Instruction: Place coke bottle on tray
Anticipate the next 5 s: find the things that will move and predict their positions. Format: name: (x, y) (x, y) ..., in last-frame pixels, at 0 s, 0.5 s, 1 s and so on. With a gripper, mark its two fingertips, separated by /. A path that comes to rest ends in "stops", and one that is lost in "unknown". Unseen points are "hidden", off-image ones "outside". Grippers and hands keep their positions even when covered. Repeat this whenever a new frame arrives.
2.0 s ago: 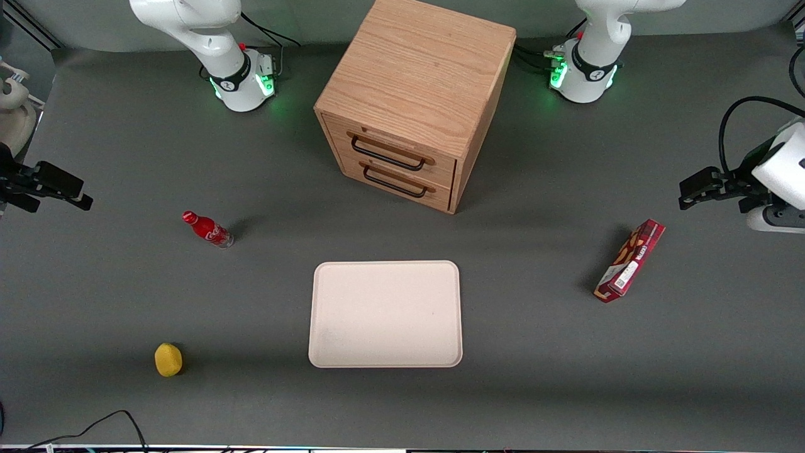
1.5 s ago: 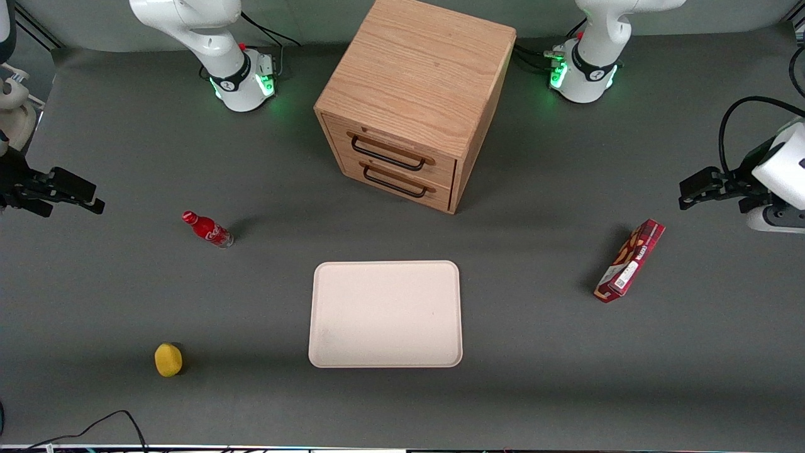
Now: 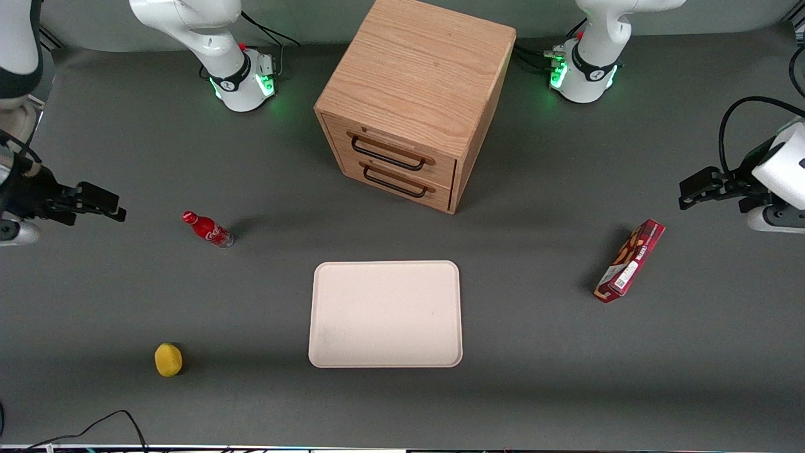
red coke bottle: (209, 230) (209, 230) (209, 230) (209, 230) (209, 230) (227, 238) (246, 245) (270, 271) (295, 302) (319, 329) (328, 325)
gripper: (80, 222)/(125, 218) (141, 240)/(178, 238) (179, 228)/(212, 224) (183, 223)/(205, 220) (183, 220)/(196, 218) (188, 220)/(199, 219) (214, 226)/(227, 225) (280, 274)/(294, 274) (302, 311)/(316, 312) (300, 314)/(313, 315) (310, 309)/(323, 311)

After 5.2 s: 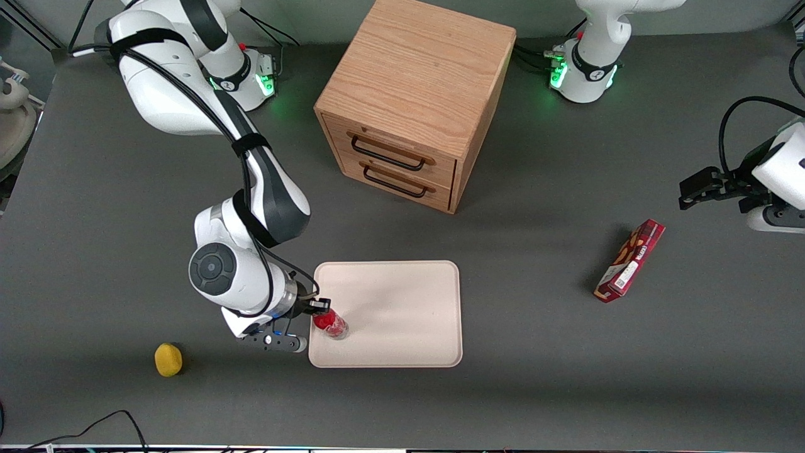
gripper: (310, 310)/(322, 312) (308, 312)/(321, 313) (301, 313)/(319, 315) (291, 311)/(328, 315) (284, 305)/(323, 309) (212, 270)/(258, 275) (92, 215)/(142, 218) (82, 214)/(132, 213) (86, 215)/(136, 213) (82, 216)/(132, 214) (63, 215)/(113, 214)

